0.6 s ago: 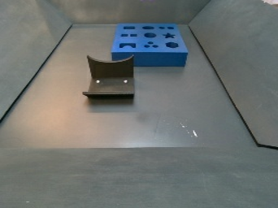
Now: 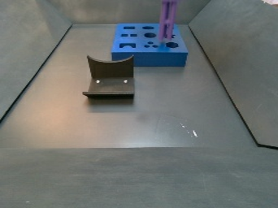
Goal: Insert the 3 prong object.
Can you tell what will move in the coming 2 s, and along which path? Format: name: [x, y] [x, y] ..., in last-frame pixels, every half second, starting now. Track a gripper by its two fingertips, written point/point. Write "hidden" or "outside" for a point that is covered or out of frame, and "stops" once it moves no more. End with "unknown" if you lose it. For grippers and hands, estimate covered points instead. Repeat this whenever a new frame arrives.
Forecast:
purple three-prong peg: [168, 13] [161, 18] [154, 19] [152, 20] [158, 27]
robot gripper: outside [150, 3]/[174, 4] [143, 4]/[167, 5] [142, 6]/[165, 7] [147, 16]/[170, 16]

